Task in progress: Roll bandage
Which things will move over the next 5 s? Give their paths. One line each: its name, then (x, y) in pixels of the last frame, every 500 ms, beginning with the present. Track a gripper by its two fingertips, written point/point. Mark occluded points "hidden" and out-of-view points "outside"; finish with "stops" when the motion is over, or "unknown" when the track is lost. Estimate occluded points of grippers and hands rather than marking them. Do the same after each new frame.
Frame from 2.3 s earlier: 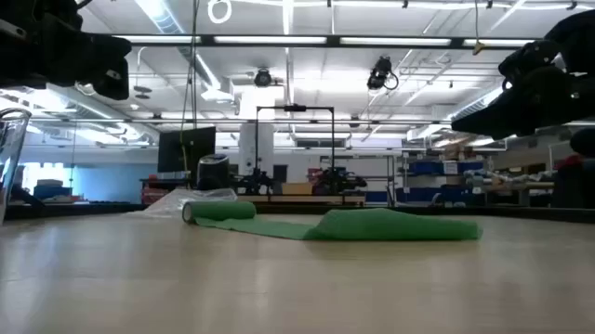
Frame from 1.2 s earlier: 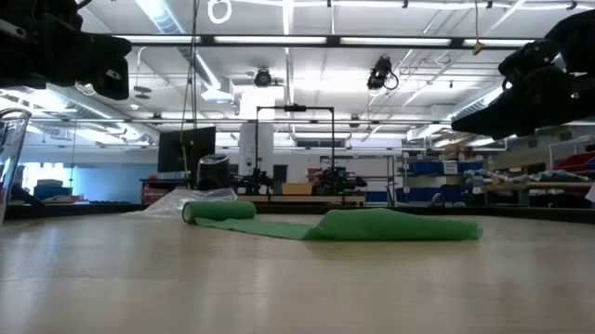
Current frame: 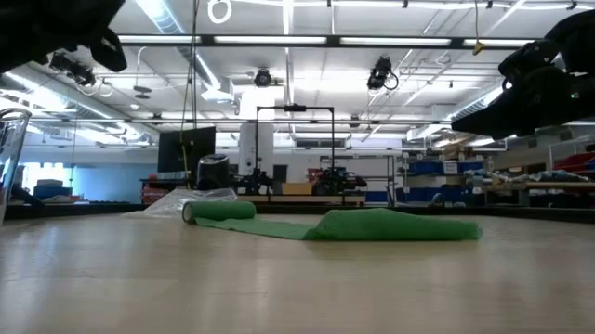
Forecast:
green bandage: (333, 225) (333, 225) (333, 225) (333, 225) (333, 225) (333, 225) (333, 225) (338, 224) (346, 224) stops
robot's left gripper: outside (155, 19)/(155, 18) (216, 35)/(215, 34) (308, 124)/(308, 123) (370, 192)/(371, 191) (398, 209)/(402, 208) (392, 217)/(395, 217) (399, 227)/(402, 227) (409, 223)/(410, 223) (445, 200)/(445, 200) (430, 202)/(431, 202)

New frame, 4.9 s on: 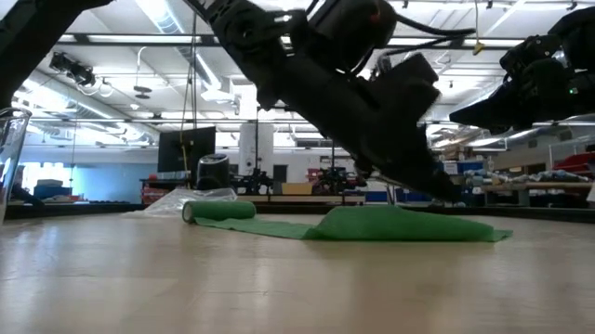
green bandage: (349, 224) (349, 224) (349, 224) (349, 224) (369, 218) (423, 199) (448, 192) (439, 212) (428, 239) (418, 260) (418, 260)
robot's left gripper: (452, 198)/(452, 198) (422, 206)/(428, 203) (415, 211)/(424, 208) (428, 230)/(436, 227) (443, 224)/(443, 224) (485, 113)/(485, 113) (558, 37)/(561, 36) outside (567, 74)/outside (580, 223)/outside outside

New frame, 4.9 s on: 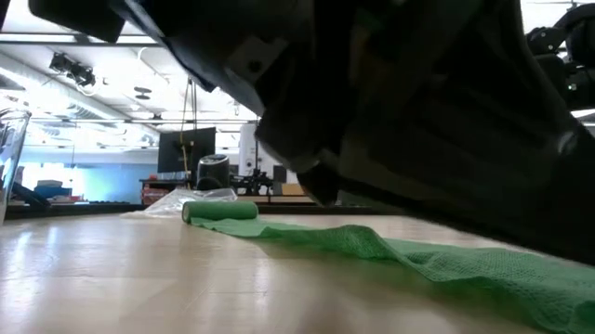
clear plastic container: (7, 162) (7, 162) (7, 162) (7, 162) (7, 162) (9, 165) (12, 170) (14, 175) stops
robot's left gripper: outside outside outside outside (523, 13)/(525, 11) (261, 107)/(262, 107) (173, 168)/(174, 167) (176, 210)/(192, 197) (202, 188)/(218, 176) (203, 194)/(219, 184) (191, 187)/(210, 182)
robot's right gripper: (448, 109)/(447, 109) (448, 107)/(447, 107) (449, 95)/(448, 95) (469, 70)/(468, 71) (470, 83)/(469, 84) (466, 91)/(456, 98) (459, 107)/(448, 116) (458, 104)/(444, 116) (457, 97)/(442, 110) stops

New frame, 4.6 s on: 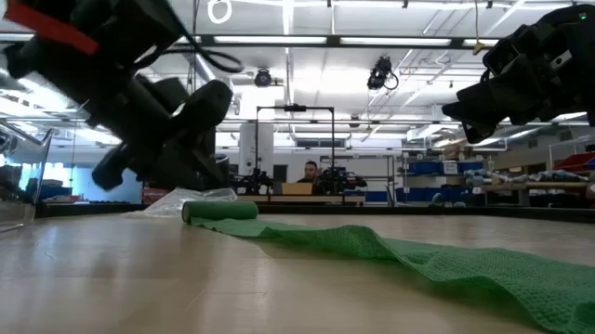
green bandage: (418, 260) (418, 260) (419, 260) (420, 260) (414, 258) (380, 234) (344, 206) (329, 207) (325, 208) (333, 173) (341, 107)
robot's left gripper: (206, 188)/(222, 180) (184, 200)/(204, 195) (186, 207)/(205, 201) (198, 212)/(215, 204) (211, 204)/(222, 201) (267, 159)/(268, 159) (276, 106)/(277, 106) (272, 123)/(272, 123) (275, 124)/(275, 124) (276, 127)/(276, 128) (273, 119)/(273, 119)
robot's right gripper: (457, 97)/(442, 110) (457, 97)/(442, 110) (458, 98)/(443, 112) (459, 99)/(443, 112) (459, 99)/(443, 112) (460, 78)/(446, 89) (486, 73)/(465, 85) (522, 129)/(479, 140) (491, 243)/(449, 234) (469, 245)/(466, 244) outside

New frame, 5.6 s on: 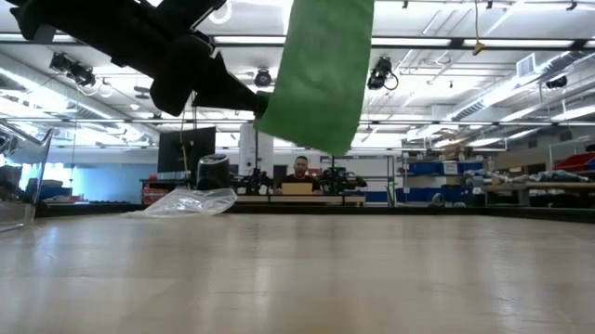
green bandage: (319, 65) (307, 56) (310, 60) (297, 83) (284, 107) (311, 100) (324, 74) (318, 51) (311, 41) (308, 34) (315, 45)
robot's left gripper: (265, 107)/(265, 108) (267, 105)/(268, 106) (269, 116)/(269, 117) (284, 39)/(284, 39) outside outside outside outside outside outside (249, 72)/(249, 72)
robot's right gripper: outside outside outside outside (313, 9)/(317, 9) (365, 30)/(359, 39) (383, 50)/(370, 72) (352, 97)/(346, 112) (338, 135)/(336, 141) (357, 82)/(357, 82) outside

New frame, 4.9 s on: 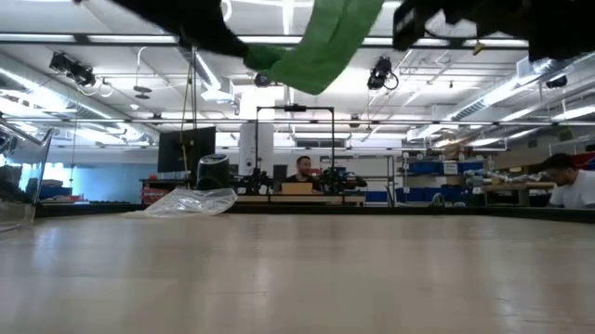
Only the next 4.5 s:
green bandage: (319, 42) (297, 56) (314, 49) (328, 44) (331, 67) (323, 93) (316, 71) (321, 54) (332, 32) (341, 22)
robot's left gripper: (253, 57)/(253, 57) (253, 113)/(254, 113) (286, 97)/(286, 97) (295, 55)/(295, 55) (295, 41)/(295, 41) (290, 5)/(290, 5) outside outside outside outside
robot's right gripper: outside outside outside (298, 11)/(301, 16) (297, 30)/(307, 48) (322, 60)/(325, 70) (370, 106)/(364, 119) (378, 74)/(365, 94) (378, 66)/(364, 85) (373, 69)/(365, 83)

